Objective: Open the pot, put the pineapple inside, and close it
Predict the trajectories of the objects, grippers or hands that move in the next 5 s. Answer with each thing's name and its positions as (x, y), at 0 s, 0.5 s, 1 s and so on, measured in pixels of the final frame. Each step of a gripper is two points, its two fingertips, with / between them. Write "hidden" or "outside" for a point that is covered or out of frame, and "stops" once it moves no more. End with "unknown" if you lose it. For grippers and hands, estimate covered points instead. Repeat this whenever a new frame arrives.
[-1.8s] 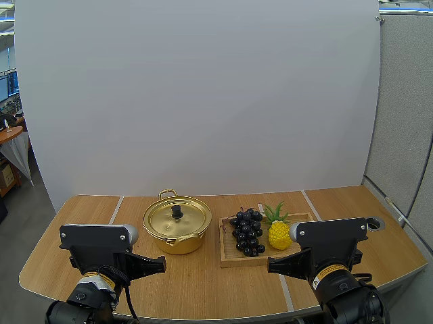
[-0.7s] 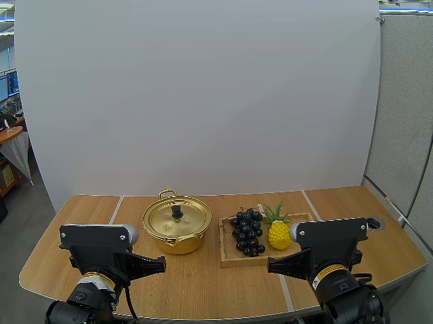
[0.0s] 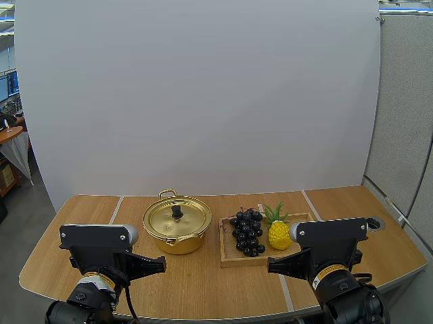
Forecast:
gold pot lid with black knob: (177, 217) (177, 217) (177, 217) (177, 217) (177, 217) (177, 217) (177, 217) (177, 217) (177, 217) (177, 217) (170, 179)
left gripper: (116, 238)/(120, 238) (109, 222)/(113, 222) (89, 144)/(95, 144) (108, 157)/(114, 157) (129, 170)/(133, 171) (142, 178)/(147, 180) (145, 178)/(162, 185) (162, 177)/(184, 187) (171, 191)/(190, 201) (170, 206)/(187, 215) (163, 173)/(179, 180)
right gripper: (303, 237)/(307, 236) (304, 227)/(309, 226) (332, 171)/(338, 171) (324, 179)/(329, 179) (313, 188)/(317, 188) (297, 199)/(302, 199) (287, 212)/(309, 209) (282, 220)/(315, 216) stops

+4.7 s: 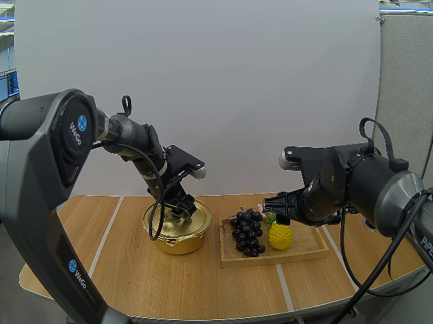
gold pot lid with black knob: (177, 217) (166, 154) (155, 92) (143, 30) (136, 9) (133, 0) stops
yellow toy pineapple: (279, 229) (279, 229) (279, 229) (279, 229) (279, 229) (279, 229) (279, 229) (279, 229) (279, 229) (279, 229) (279, 197)
left gripper: (170, 210)/(187, 217) (159, 148)/(173, 154) (149, 86)/(160, 91) (138, 24)/(146, 28) outside outside outside outside outside outside outside
right gripper: (281, 221)/(315, 217) (281, 221)/(314, 217) (281, 220)/(314, 216) (281, 219)/(314, 215) (278, 215)/(310, 211) (273, 212)/(304, 209) (268, 218)/(298, 215) (266, 228)/(296, 225) (266, 236)/(296, 234) (268, 238)/(293, 235) (268, 206)/(294, 204)

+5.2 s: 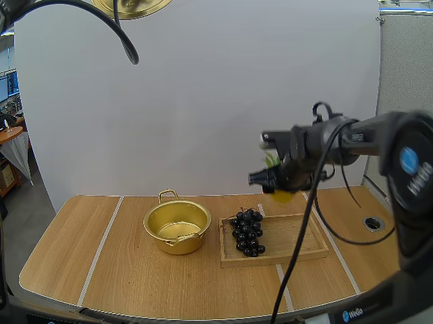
yellow toy pineapple: (279, 180) (225, 181) (190, 188) (182, 203) (178, 213) (177, 217) (179, 224) stops
right gripper: (268, 190)/(295, 188) (219, 196)/(243, 188) (187, 205)/(209, 194) (179, 219)/(201, 209) (174, 227)/(196, 218) (174, 233)/(198, 223) (171, 229)/(198, 217) (176, 205)/(207, 192) (194, 204)/(228, 188) (217, 222)/(251, 204) (240, 241)/(275, 221)

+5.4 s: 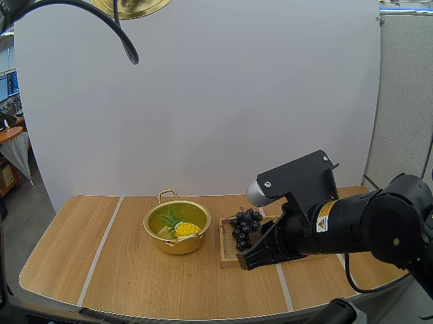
gold pot lid with black knob: (132, 0) (132, 0) (132, 0) (135, 21) (145, 70) (164, 146) (169, 177) (176, 198) (173, 200) (175, 215) (177, 217)
left gripper: outside outside outside outside (139, 62)/(150, 67) (159, 139)/(169, 144) (164, 170)/(173, 175) (172, 191)/(181, 195) (168, 194)/(177, 198) (171, 209)/(180, 213) (173, 212)/(182, 216)
right gripper: (252, 238)/(269, 227) (261, 222)/(265, 219) stops

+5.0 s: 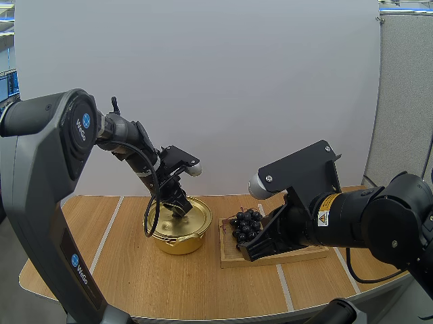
left gripper: (173, 212)/(182, 216) (172, 211)/(183, 216) (167, 198)/(189, 206) (161, 146)/(182, 150) (138, 111)/(165, 118) (114, 76)/(148, 86) (99, 79)/(135, 88) (88, 108)/(126, 113) (81, 136)/(119, 139) (88, 167)/(121, 171) (106, 210)/(129, 211)
right gripper: (262, 221)/(266, 219) (262, 221)/(266, 219) (262, 221)/(266, 219) (262, 221)/(266, 219) (261, 222)/(265, 219) (260, 222)/(264, 219) (276, 196)/(280, 194) (304, 154)/(309, 153) (322, 130)/(327, 130) (301, 181)/(305, 181) (293, 221)/(297, 220)

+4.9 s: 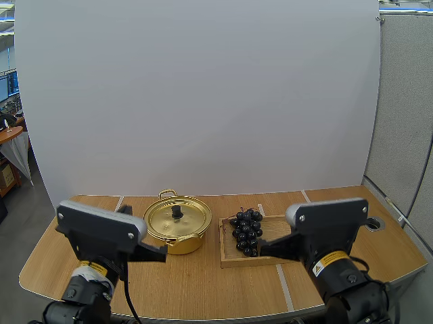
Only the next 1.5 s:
left gripper: (103, 205)/(129, 207) (118, 229)/(129, 231) (119, 235)/(126, 236) (120, 239)/(124, 239)
right gripper: (293, 219)/(297, 218) (291, 231)/(295, 230) (289, 241)/(293, 240) (288, 247)/(292, 246)

